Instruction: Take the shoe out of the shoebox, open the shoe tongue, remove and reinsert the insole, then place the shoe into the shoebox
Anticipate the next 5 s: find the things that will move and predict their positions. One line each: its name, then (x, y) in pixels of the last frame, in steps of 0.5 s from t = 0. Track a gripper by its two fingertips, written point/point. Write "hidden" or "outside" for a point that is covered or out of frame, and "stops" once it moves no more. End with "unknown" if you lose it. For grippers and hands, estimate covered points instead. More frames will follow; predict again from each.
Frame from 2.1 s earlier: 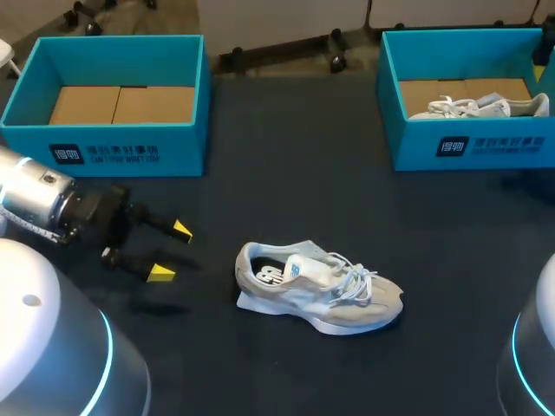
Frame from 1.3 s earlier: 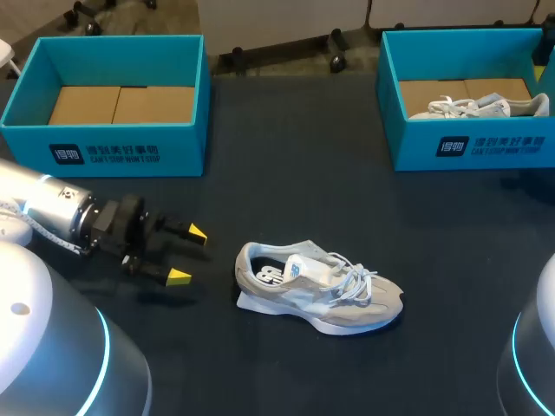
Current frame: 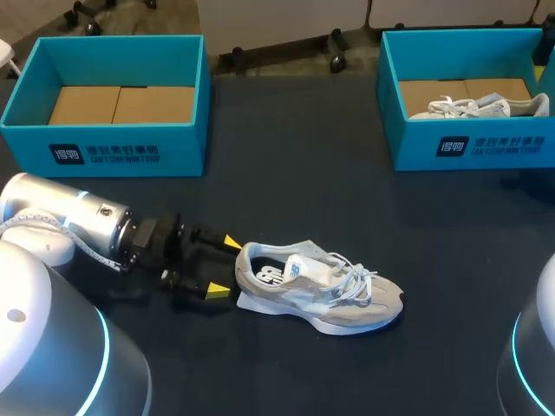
robot's left gripper: (240, 254)/(229, 291) (249, 256)/(239, 292) (257, 260)/(246, 296) (267, 263)/(254, 298) (276, 268)/(262, 303) (280, 269)/(266, 304) (281, 271)/(269, 302) (281, 271)/(269, 302) (281, 271)/(269, 302) (281, 271)/(269, 302) (274, 271)/(267, 303)
robot's right gripper: (539, 79)/outside (539, 79)/outside (539, 79)/outside (539, 79)/outside (539, 79)/outside (539, 79)/outside (539, 79)/outside (539, 75)/outside (491, 81)/(543, 87) (442, 104)/(494, 113) (433, 110)/(486, 119)

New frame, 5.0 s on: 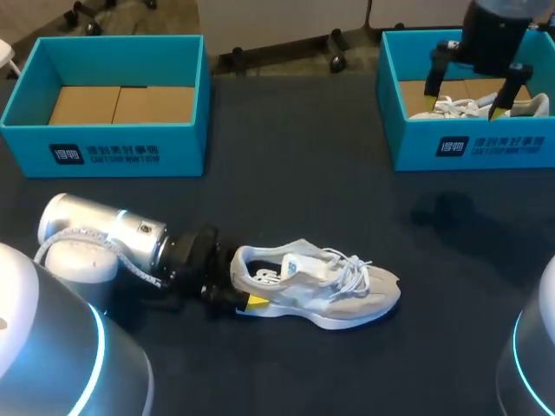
robot's right gripper: (433, 110)/(486, 119) (434, 110)/(486, 119) (394, 127)/(446, 138) (356, 150)/(408, 161) (354, 150)/(406, 160) (320, 197)/(373, 198) (293, 232)/(346, 234) (292, 239)/(344, 243) (278, 254)/(330, 255) (265, 266)/(315, 266) (257, 272)/(306, 269)

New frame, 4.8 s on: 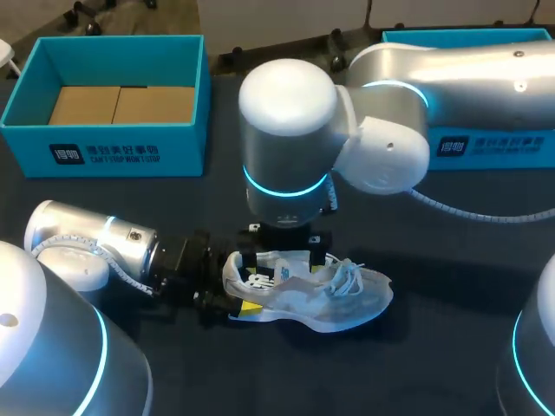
robot's right gripper: (258, 271)/(307, 269) (257, 274)/(305, 268) (273, 276)/(320, 266) (280, 278)/(326, 264) (288, 270)/(335, 257) (291, 266)/(339, 258) (303, 262)/(332, 259) (322, 258)/(324, 258) (343, 257)/(344, 257) (370, 269)/(371, 269) (359, 265)/(381, 275)

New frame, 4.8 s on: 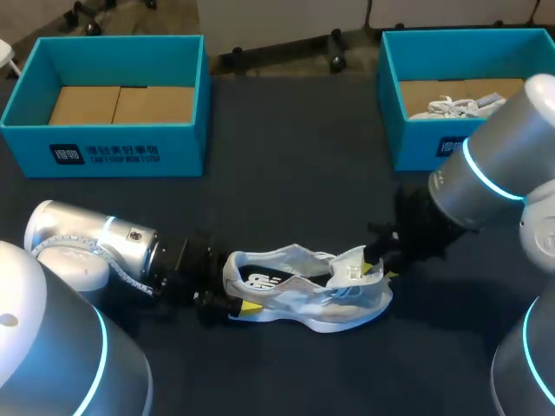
robot's right gripper: (363, 271)/(375, 275) (349, 250)/(393, 266) (329, 233)/(358, 230) (296, 239)/(296, 239) (283, 248)/(283, 248) (274, 254)/(274, 254) (269, 274)/(269, 274) (278, 268)/(278, 268) (278, 280)/(278, 280) (288, 282)/(288, 282) (300, 289)/(300, 275)

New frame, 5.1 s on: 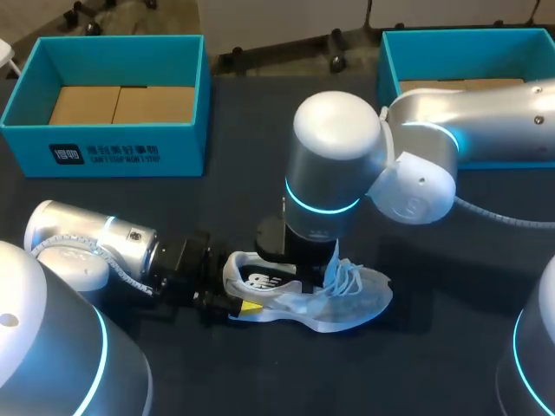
black insole with white logo: (304, 292) (304, 293) (304, 296) (304, 300) (304, 302) (304, 302) (304, 299) (301, 292) (294, 287) (287, 281) (283, 277)
robot's right gripper: (302, 291)/(302, 275) (299, 301)/(300, 278) (295, 308)/(297, 288) (297, 306)/(298, 293) (299, 298)/(299, 295) (294, 303)/(294, 302) (297, 295)/(297, 294) (303, 285)/(302, 285) (298, 269)/(298, 269) (280, 270)/(278, 268) (284, 267)/(276, 253)

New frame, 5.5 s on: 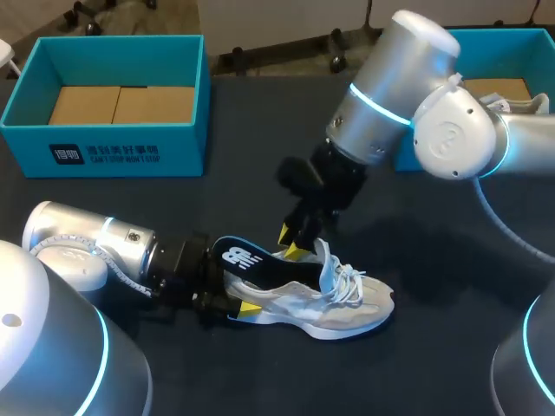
black insole with white logo: (283, 276) (283, 276) (283, 276) (283, 276) (280, 275) (269, 270) (270, 264) (239, 216) (247, 185) (262, 143) (302, 136)
robot's right gripper: (289, 258)/(284, 247) (277, 255)/(276, 255) (277, 257)/(274, 248) (271, 266)/(267, 253) (267, 274)/(265, 267) (250, 261)/(249, 260) (249, 253)/(248, 252) (216, 197)/(215, 196) (229, 174)/(229, 173) (250, 130)/(249, 129) (292, 121)/(292, 120)

